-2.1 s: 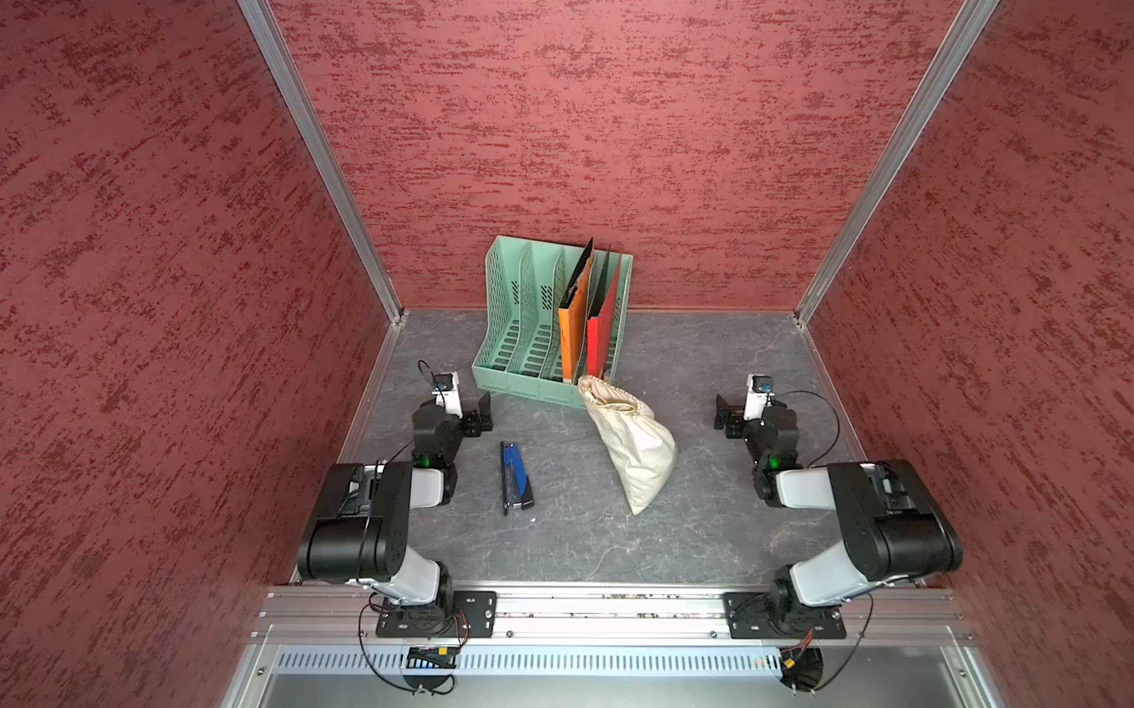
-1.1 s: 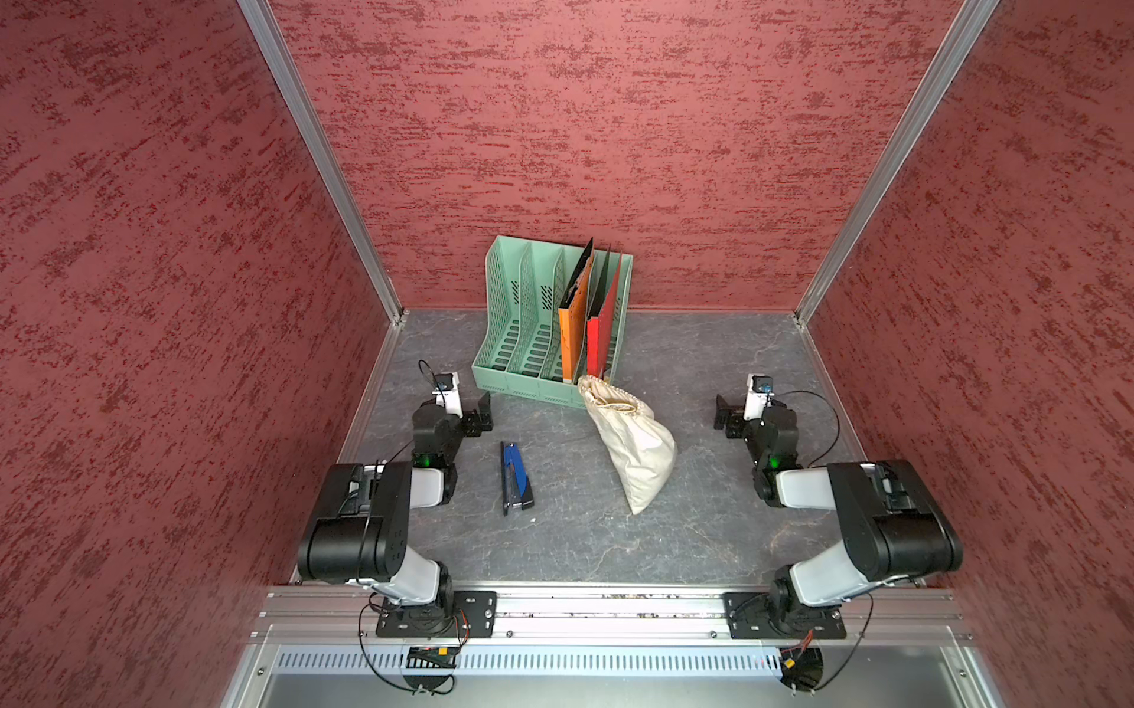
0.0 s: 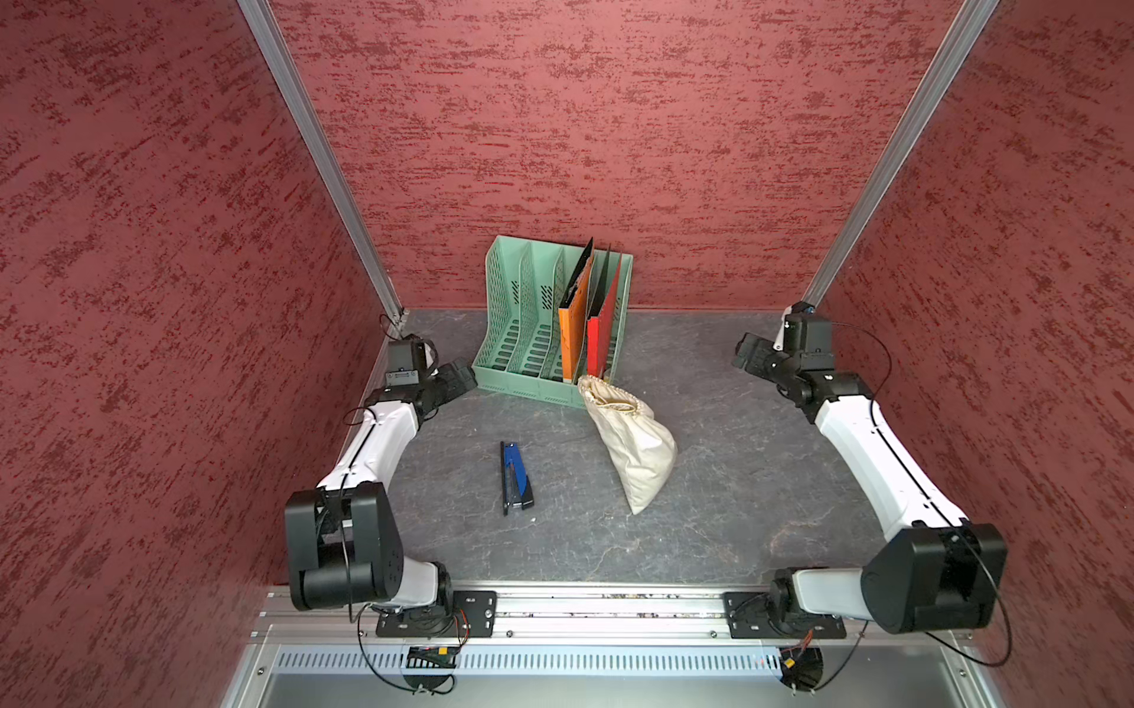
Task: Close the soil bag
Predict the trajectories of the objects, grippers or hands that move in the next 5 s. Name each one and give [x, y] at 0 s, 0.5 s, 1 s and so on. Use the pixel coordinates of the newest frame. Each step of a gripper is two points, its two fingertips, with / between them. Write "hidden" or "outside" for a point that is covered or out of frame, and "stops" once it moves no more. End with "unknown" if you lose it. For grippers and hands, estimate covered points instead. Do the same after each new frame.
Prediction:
beige cloth drawstring bag: [634, 441] [634, 441] [634, 441] [634, 441] [634, 441] [634, 440] [632, 436] [625, 427] [634, 409] [647, 401] [654, 414]
robot's left gripper: [437, 393]/[473, 373] [470, 387]/[506, 369] [504, 391]/[538, 376] [516, 388]/[548, 375] [516, 388]/[549, 376] [515, 390]/[548, 379] [517, 384]/[550, 374] [533, 385]/[566, 378] [537, 381]/[570, 375] [538, 370]/[572, 360] [577, 396]/[618, 382]
robot's right gripper: [738, 346]/[781, 362] [699, 346]/[732, 357] [667, 354]/[694, 359] [634, 367]/[660, 362] [612, 386]/[634, 376] [612, 394]/[629, 384] [621, 382]/[622, 382] [629, 362]/[630, 362] [642, 346]/[643, 346] [670, 339]/[671, 340] [668, 377]/[669, 377]

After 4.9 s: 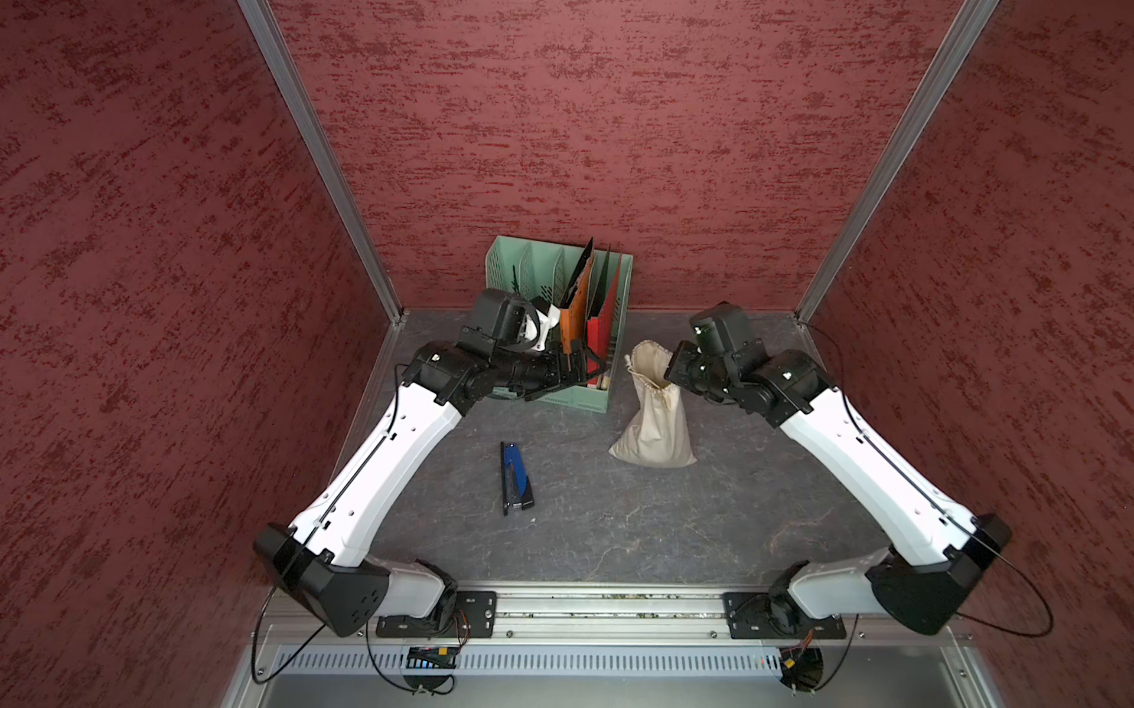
robot's left gripper: [567, 382]/[606, 368] [591, 405]/[632, 392] [609, 390]/[640, 378] [621, 370]/[642, 361] [633, 370]/[642, 366] [631, 363]/[632, 363] [633, 360]/[634, 359] [630, 356]/[631, 356] [629, 360]/[630, 359] [624, 365]/[628, 361] [616, 376]/[627, 368]

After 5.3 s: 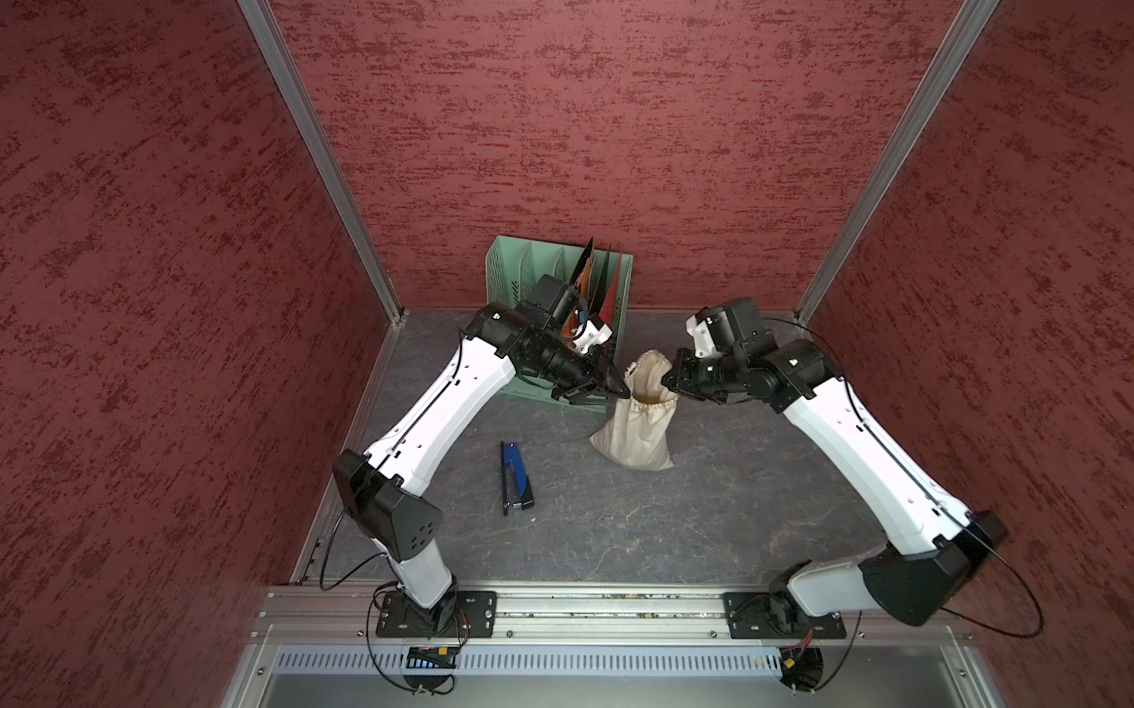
beige cloth drawstring bag: [638, 419] [639, 419] [640, 418] [639, 417] [638, 416] [641, 411] [643, 409] [656, 419] [664, 422] [662, 414] [649, 419]
robot's left gripper: [614, 400]/[628, 395] [622, 378]/[634, 374] [628, 381]/[628, 381] [624, 369]/[625, 369] [626, 341]/[627, 340] [610, 361]/[624, 352] [621, 361]/[638, 353] [630, 374]/[650, 366] [629, 364]/[653, 356] [627, 353]/[652, 346] [649, 358]/[672, 355]
robot's right gripper: [663, 381]/[665, 381] [663, 381]/[664, 381] [662, 382]/[663, 382] [662, 382]/[663, 382] [661, 381]/[667, 383] [665, 359]/[686, 362] [671, 375]/[674, 376] [683, 389]/[685, 390] [684, 397]/[686, 397] [679, 369]/[680, 369] [660, 374]/[661, 374]

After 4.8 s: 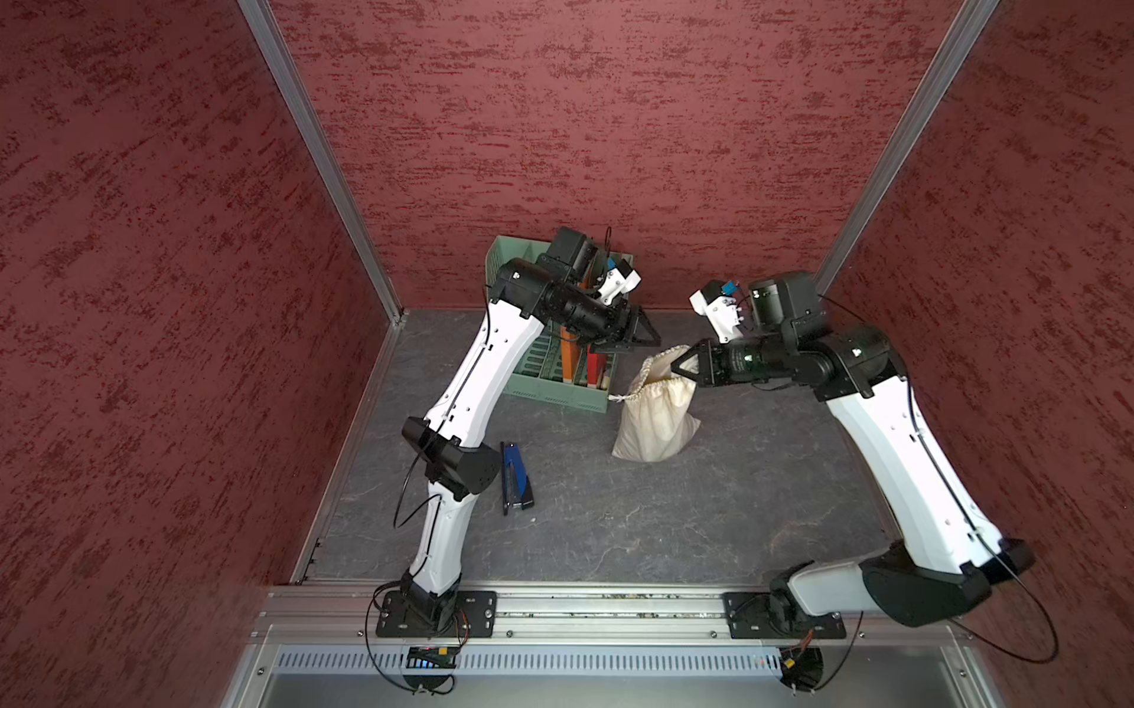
beige cloth drawstring bag: [657, 409] [640, 430] [644, 432] [635, 437] [637, 432] [635, 442] [634, 441] [632, 434] [619, 447] [610, 455] [609, 454]
robot's left gripper: [636, 349]/[660, 344] [645, 362]/[667, 360] [626, 378]/[657, 378] [627, 376]/[654, 378] [625, 372]/[627, 372] [637, 379]/[638, 378] [643, 383]/[644, 383] [631, 382]/[632, 382] [603, 414]/[608, 413] [568, 393]/[608, 387] [575, 406]/[603, 407]
robot's right gripper: [672, 368]/[673, 368] [655, 378]/[656, 378] [652, 384]/[653, 384] [646, 385]/[647, 385] [640, 383]/[641, 383] [639, 383]/[660, 385] [661, 411]/[688, 416] [661, 373]/[662, 373] [624, 387]/[625, 387] [604, 393]/[605, 393] [603, 394]/[603, 394]

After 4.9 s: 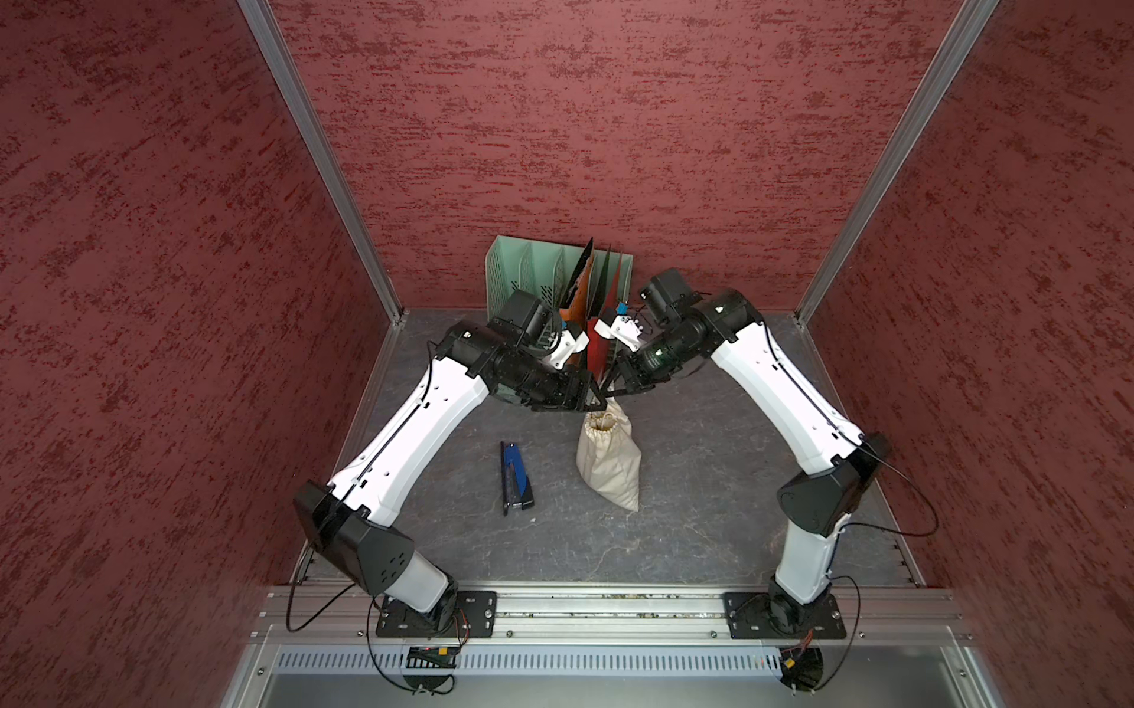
beige cloth drawstring bag: [610, 455] [608, 452] [613, 450] [615, 450] [615, 453] [615, 451] [617, 442] [623, 430] [632, 424] [634, 434] [634, 434]
robot's left gripper: [575, 406]/[604, 407] [587, 400]/[594, 400] [597, 388]/[599, 388] [608, 392]/[609, 392] [610, 399]/[611, 399] [609, 396]/[611, 395] [610, 394]/[611, 394] [605, 391]/[606, 390] [610, 391]/[611, 391] [618, 414]/[619, 414] [620, 415]/[621, 414]
robot's right gripper: [603, 394]/[604, 394] [603, 396]/[604, 396] [609, 388]/[628, 384] [619, 387]/[636, 382] [613, 396]/[628, 390] [619, 401]/[630, 397] [643, 395]/[643, 395] [664, 380]/[665, 379] [675, 374]/[675, 374] [678, 404]/[698, 406] [657, 393]/[674, 391]

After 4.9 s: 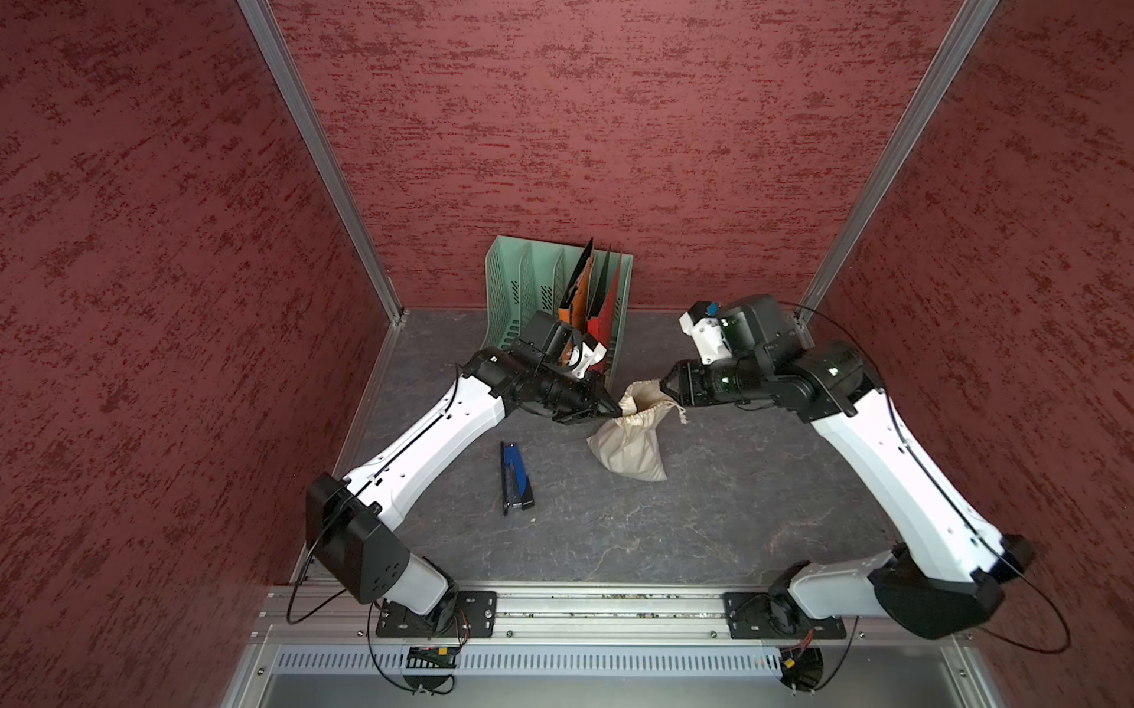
beige cloth drawstring bag: [634, 434] [633, 435] [633, 435] [633, 434] [633, 434] [654, 429] [659, 428] stops
robot's right gripper: [662, 386]/[680, 385] [662, 402]/[676, 400] [671, 412]/[681, 409] [676, 409]/[682, 407] [676, 402]/[678, 402] [690, 383]/[692, 383] [693, 379]/[695, 380] [698, 381]/[705, 385] [705, 364]/[715, 368] [686, 376]/[696, 374] [680, 380]/[689, 378]

